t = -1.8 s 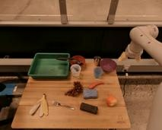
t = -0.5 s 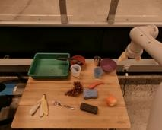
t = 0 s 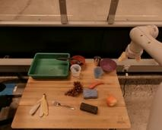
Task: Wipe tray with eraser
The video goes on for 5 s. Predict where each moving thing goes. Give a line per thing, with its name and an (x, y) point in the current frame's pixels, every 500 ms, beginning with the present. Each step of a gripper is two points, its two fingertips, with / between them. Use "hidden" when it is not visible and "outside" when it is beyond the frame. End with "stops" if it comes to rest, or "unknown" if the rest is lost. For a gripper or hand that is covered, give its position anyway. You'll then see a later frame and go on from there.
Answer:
robot's right gripper: (121, 61)/(139, 61) (120, 61)/(139, 61) (111, 67)/(128, 65) (101, 76)/(117, 71) (101, 77)/(116, 71) (95, 88)/(109, 80) (88, 100)/(101, 89) (88, 100)/(101, 90) (84, 105)/(95, 93) (80, 110)/(91, 98) (80, 113)/(91, 101)

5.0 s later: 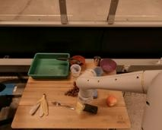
black eraser: (89, 108) (89, 108) (88, 110) (88, 111) (88, 109) (88, 100) (88, 85) (87, 73) (82, 69) (80, 67) (71, 63)
robot's right gripper: (80, 113)/(91, 101) (81, 113)/(93, 102) (82, 113)/(92, 103) (85, 111)/(89, 107) (87, 107)/(88, 107) (89, 100)/(90, 100) (94, 84)/(95, 83) (85, 69)/(86, 68) (81, 65)/(81, 65) (81, 65)/(82, 65) (71, 61)/(71, 61)

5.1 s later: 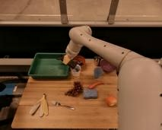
black eraser: (69, 62) (62, 60) (60, 60) (59, 61) (57, 62) (54, 63) (54, 64) (54, 65) (54, 66) (54, 67) (56, 66)
robot's right gripper: (68, 60)/(69, 60) (61, 58)/(62, 58) (60, 58)/(60, 58) (58, 59)/(58, 59) (56, 60)/(57, 59) (54, 62)/(54, 61) (53, 63)/(54, 62) (54, 62)/(54, 61) (53, 63)/(53, 62) (54, 65)/(54, 65) (56, 68)/(57, 67)

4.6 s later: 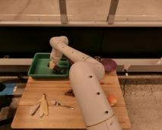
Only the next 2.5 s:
black eraser: (54, 67) (56, 66) (58, 65) (54, 64) (48, 66) (48, 69)
robot's right gripper: (54, 66)/(55, 65) (57, 68)/(57, 67) (59, 64)/(60, 64) (53, 62)/(54, 61) (47, 65)/(47, 64) (48, 68)/(49, 67)

